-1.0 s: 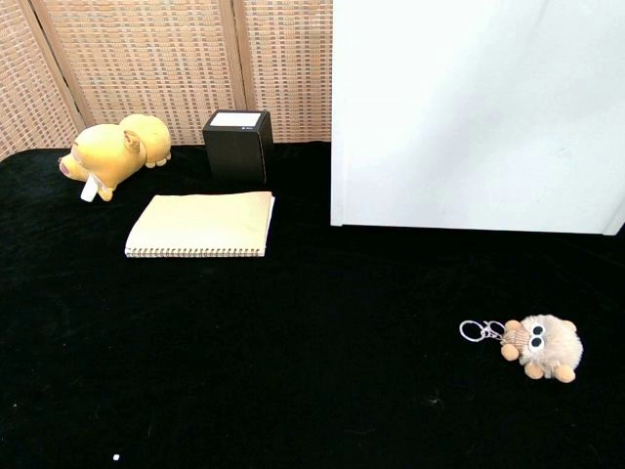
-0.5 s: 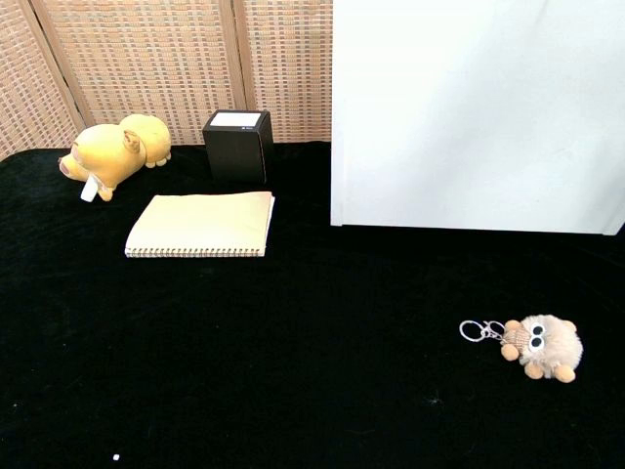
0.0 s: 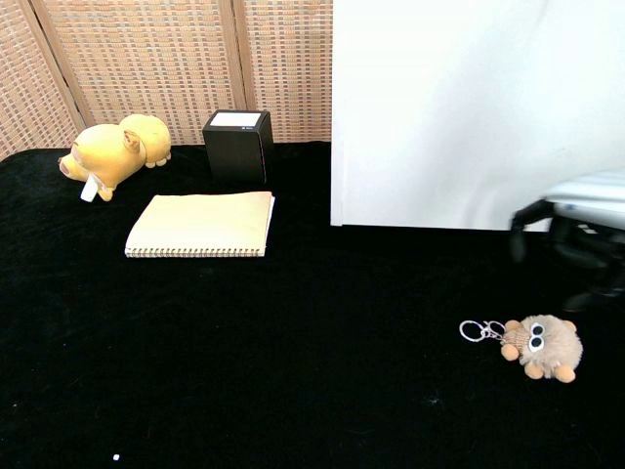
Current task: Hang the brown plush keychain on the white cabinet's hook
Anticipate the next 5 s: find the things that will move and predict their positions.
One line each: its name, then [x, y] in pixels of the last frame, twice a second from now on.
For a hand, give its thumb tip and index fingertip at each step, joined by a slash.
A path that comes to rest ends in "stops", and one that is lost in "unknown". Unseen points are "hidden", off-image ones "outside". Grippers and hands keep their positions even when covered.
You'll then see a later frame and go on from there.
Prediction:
brown plush keychain: [536, 346] [536, 346] [536, 346] [536, 346] [536, 346] [536, 346] [533, 344] [532, 343] [509, 336] [507, 284] [499, 165]
five-fingered robot hand: [567, 307]/[519, 259] [470, 306]/[450, 288] [462, 319]/[447, 306] [462, 327]/[450, 315] [462, 329]/[454, 319] [462, 329]/[460, 323] [460, 325]/[459, 320] [460, 323]/[460, 318] [458, 299]/[457, 293] [475, 225]/[472, 218] [493, 146]/[492, 136]

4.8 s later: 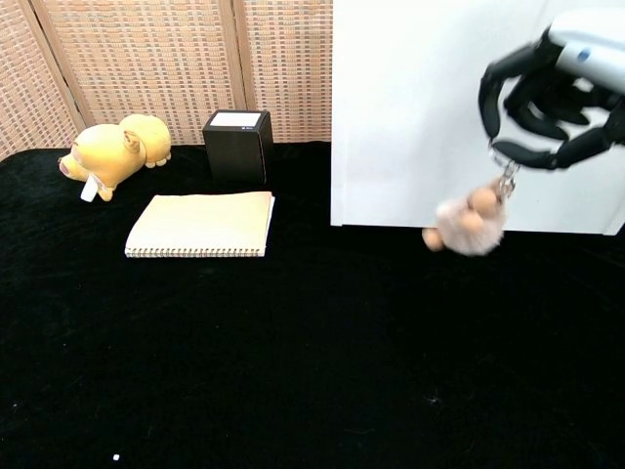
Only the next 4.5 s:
brown plush keychain: [474, 217] [537, 86] [576, 47] [528, 60] [553, 55] [570, 52] [554, 54] [534, 68] [532, 75] [532, 75]

